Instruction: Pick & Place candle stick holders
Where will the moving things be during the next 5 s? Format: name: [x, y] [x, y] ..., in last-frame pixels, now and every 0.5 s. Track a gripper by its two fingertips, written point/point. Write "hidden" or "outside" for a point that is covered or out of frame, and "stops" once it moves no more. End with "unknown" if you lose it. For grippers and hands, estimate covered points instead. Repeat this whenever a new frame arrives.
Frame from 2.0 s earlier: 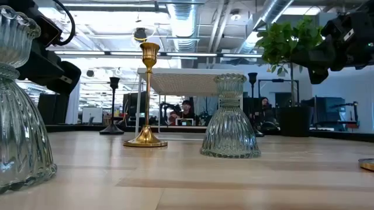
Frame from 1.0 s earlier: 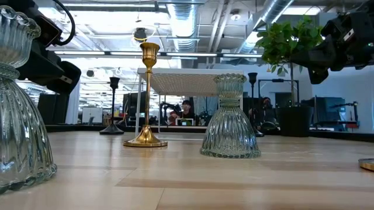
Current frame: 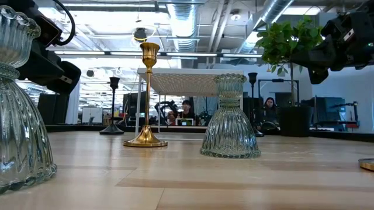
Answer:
left gripper: [64, 72]/[63, 71] [64, 72]/[63, 71] [64, 72]/[63, 71] [64, 72]/[63, 71] [64, 72]/[63, 71] [65, 71]/[64, 69] [66, 70]/[65, 68] [67, 69]/[65, 67] [70, 55]/[69, 54] [74, 34]/[73, 32] [77, 14]/[75, 12]

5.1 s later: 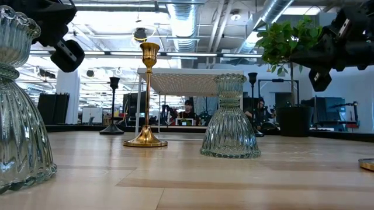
left gripper: [77, 10]/[76, 8] [87, 16]/[86, 14] [103, 16]/[102, 14] [116, 3]/[114, 2] outside outside outside outside outside outside outside
right gripper: [289, 59]/[290, 57] [289, 59]/[289, 57] [290, 35]/[291, 33] [285, 9]/[286, 7] outside outside outside [280, 49]/[282, 51] [271, 72]/[273, 75] [261, 76]/[263, 78] [256, 83]/[260, 83]

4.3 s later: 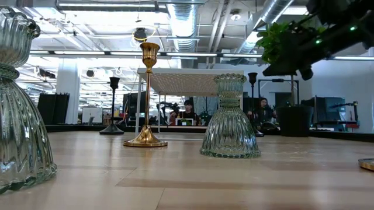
black candlestick holder: [252, 105] [252, 105] [252, 105] [252, 105] [252, 104] [249, 94] [241, 66] [222, 62] [204, 59] stops
right gripper: [262, 73]/[265, 75] [258, 80]/[262, 81] [253, 87]/[258, 87] [248, 87]/[254, 88] [246, 85]/[251, 87] [244, 77]/[248, 78] [235, 48]/[239, 50] [217, 45]/[220, 46] [198, 42]/[202, 43] stops

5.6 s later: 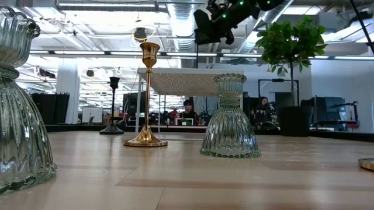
left gripper: outside outside outside [98, 8]/[98, 5] [87, 14]/[86, 11] [82, 16]/[81, 13] [98, 2]/[97, 0] [110, 9]/[110, 6] [115, 27]/[115, 24] [109, 47]/[110, 45] [102, 67]/[104, 65]
right gripper: [195, 43]/[199, 44] [196, 46]/[202, 48] [208, 16]/[213, 19] [223, 3]/[226, 4] [229, 3]/[232, 5] outside outside outside outside outside [228, 1]/[230, 3]

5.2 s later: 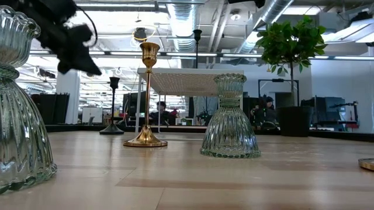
black candlestick holder: [113, 106] [113, 106] [113, 106] [113, 106] [113, 106] [113, 105] [124, 93] [142, 75] [160, 56] [171, 57] [173, 63]
left gripper: [100, 75]/[102, 73] [103, 90]/[107, 86] [106, 104]/[112, 99] [108, 103]/[119, 99] [115, 104]/[122, 100] [117, 105]/[121, 103] [127, 94]/[131, 91] [145, 76]/[149, 73] [163, 58]/[166, 56] [174, 57]/[177, 54] [176, 62]/[179, 59]

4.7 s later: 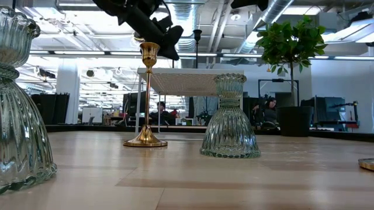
left gripper: [176, 61]/[179, 58] [176, 62]/[179, 60] [176, 62]/[181, 59] [173, 60]/[179, 58] [170, 59]/[178, 57] [171, 58]/[181, 55] [164, 35]/[172, 29] outside outside outside outside

